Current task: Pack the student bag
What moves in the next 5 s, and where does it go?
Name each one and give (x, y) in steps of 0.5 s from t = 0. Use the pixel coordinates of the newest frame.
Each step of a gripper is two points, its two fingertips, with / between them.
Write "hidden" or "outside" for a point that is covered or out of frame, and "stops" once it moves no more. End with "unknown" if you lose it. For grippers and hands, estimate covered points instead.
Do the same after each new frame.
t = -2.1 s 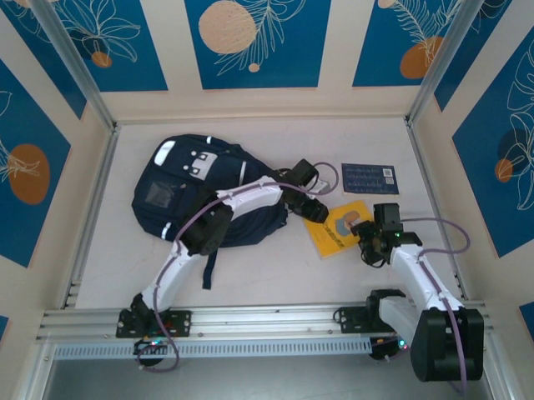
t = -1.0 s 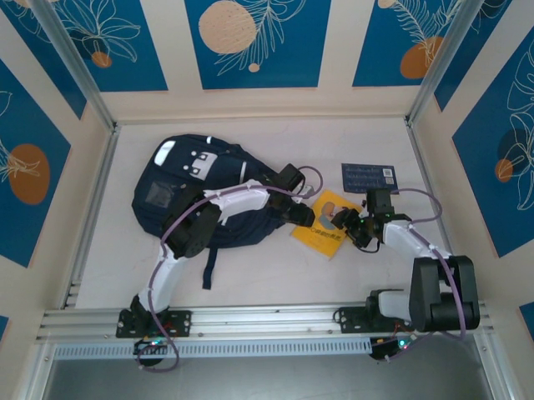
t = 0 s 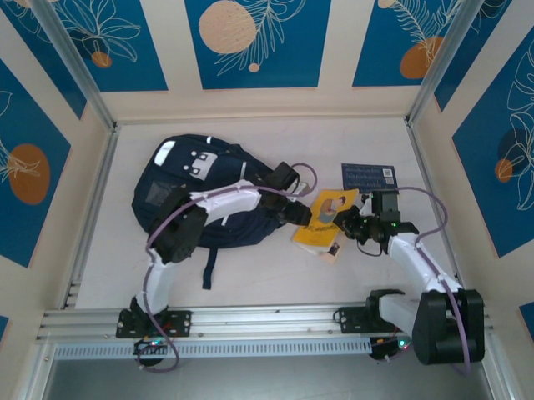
yellow book: (325, 221) (310, 205) (304, 198) (300, 193) (298, 188) (299, 188) (296, 195) (293, 174) (288, 158) (287, 160) (299, 169)
robot's left gripper: (296, 220)/(307, 222) (275, 191)/(290, 189) (289, 197)/(293, 194) (290, 191)/(291, 190) (287, 187)/(288, 185) (285, 189)/(287, 187) (286, 188)/(287, 187) (280, 168)/(282, 166) (273, 154)/(274, 152) (274, 161)/(274, 159) (271, 167)/(274, 161)
robot's right gripper: (334, 220)/(336, 222) (324, 205)/(325, 206) (315, 199)/(316, 200) (314, 196)/(326, 208) (308, 192)/(314, 208) (310, 195)/(311, 196) (308, 201)/(308, 202) (300, 202)/(303, 213) (297, 176)/(296, 191) (305, 162)/(304, 171) (313, 166)/(312, 169)

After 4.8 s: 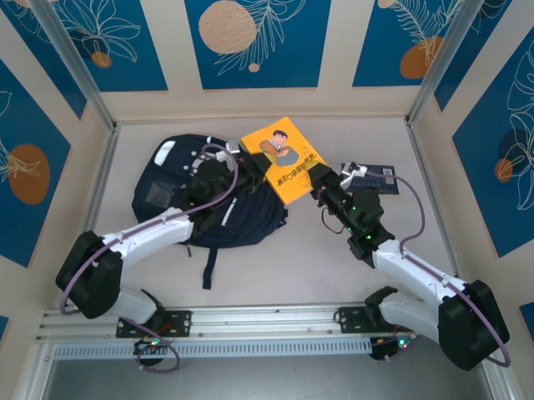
navy backpack: (209, 192) (209, 192) (209, 192) (209, 192) (224, 208) (235, 216) (237, 213) (239, 210) (240, 207) (233, 203) (216, 197)
yellow book: (285, 160) (320, 183) (322, 211) (322, 216) (297, 225) (277, 227) (259, 215) (245, 205) hidden hidden hidden
robot's left gripper: (274, 161)/(275, 159) (243, 166)/(257, 161) (235, 187)/(255, 190) (248, 193)/(248, 193) (239, 178)/(239, 178) (235, 175)/(235, 175) (243, 177)/(243, 177) (249, 174)/(249, 174) (246, 169)/(246, 169) (243, 172)/(243, 172) (225, 180)/(239, 178)
robot's right gripper: (307, 163)/(307, 166) (337, 186)/(338, 189) (341, 211)/(342, 214) (340, 213)/(340, 216) (325, 211)/(326, 213) (297, 221)/(298, 223) (285, 200)/(287, 202) (244, 189)/(246, 192) (244, 180)/(256, 192) (298, 196)/(311, 205) (328, 177)/(345, 185)

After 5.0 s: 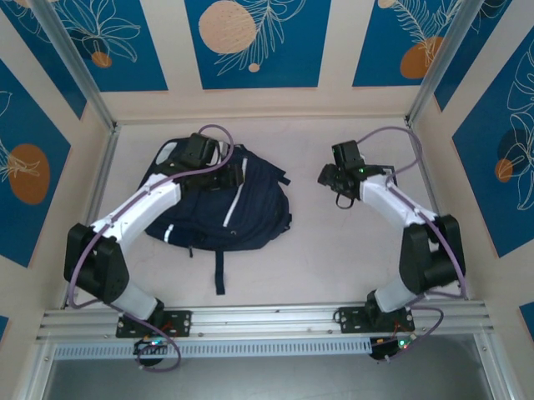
robot's right gripper: (327, 178)/(345, 186) (346, 171)/(359, 182) (333, 191)/(346, 203) (339, 189)/(356, 196) (346, 194)/(353, 210) (347, 187)/(350, 201) (348, 188)/(349, 193) (347, 196)/(347, 196) (364, 173)/(364, 173) (372, 157)/(390, 167) (379, 156)/(397, 165)

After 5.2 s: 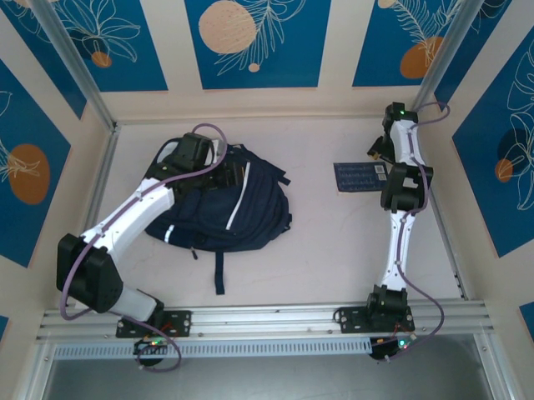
dark blue book: (363, 177) (345, 199) (315, 250) (315, 250) (315, 250) (317, 247) (322, 239) (309, 245) stops
robot's left gripper: (223, 178)/(239, 175) (224, 178)/(240, 175) (233, 180)/(248, 177) (282, 227)/(294, 231) (300, 262)/(301, 263) (296, 271)/(296, 271) (292, 244)/(293, 244) (291, 231)/(292, 231) (281, 242)/(281, 242) (283, 245)/(283, 245) (284, 246)/(284, 246)
robot's right gripper: (375, 159)/(393, 168) (354, 182)/(372, 190) (328, 229)/(347, 238) (332, 235)/(350, 247) (330, 203)/(347, 216) (329, 205)/(345, 217) (328, 216)/(344, 229) (316, 232)/(332, 242) (318, 226)/(334, 235) (312, 230)/(329, 237) (315, 230)/(330, 239)

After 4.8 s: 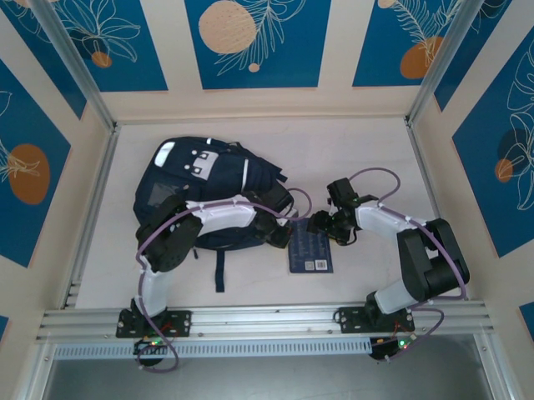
dark blue book: (310, 245) (310, 246) (310, 248) (310, 248) (309, 248) (307, 243) (309, 238) (307, 222) (295, 207) (282, 205) (279, 195)
robot's left gripper: (284, 246)/(284, 246) (285, 245)/(285, 245) (285, 245)/(285, 245) (285, 245)/(285, 245) (285, 246)/(285, 246) (284, 246)/(284, 246) (285, 246)/(285, 246) (278, 228)/(288, 232) (255, 192)/(275, 204) (266, 201)/(272, 213) (274, 208)/(273, 209)
robot's right gripper: (311, 231)/(328, 237) (313, 218)/(323, 229) (320, 234)/(337, 244) (317, 240)/(335, 248) (310, 243)/(329, 247) (313, 229)/(328, 239) (305, 231)/(314, 240) (318, 221)/(319, 222) (302, 201)/(302, 201) (295, 206)/(295, 205) (298, 205)/(298, 203)

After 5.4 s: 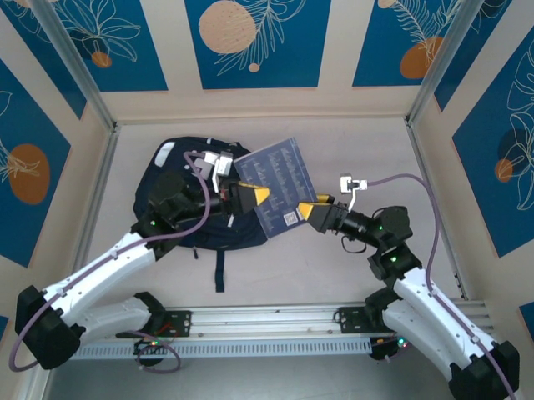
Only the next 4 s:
navy backpack: (211, 194) (211, 194) (211, 194) (211, 194) (211, 194) (211, 194) (211, 194) (214, 196) (227, 209)
dark blue book: (277, 188) (273, 176) (287, 175) (309, 199) (322, 208) (324, 215) (323, 217) (323, 211) (308, 204)
robot's left gripper: (267, 190)/(268, 191) (262, 178)/(263, 179) (257, 182)/(263, 183) (239, 183)/(264, 184) (235, 178)/(266, 180) (233, 186)/(261, 190) (243, 194)/(251, 195) (243, 188)/(243, 188) (238, 183)/(238, 183)
robot's right gripper: (300, 205)/(303, 197) (285, 194)/(285, 190) (293, 185)/(293, 185) (317, 207)/(319, 208) (326, 210)/(329, 211) (330, 217)/(332, 218) (329, 218)/(331, 219) (330, 214)/(332, 215) (318, 206)/(319, 206)

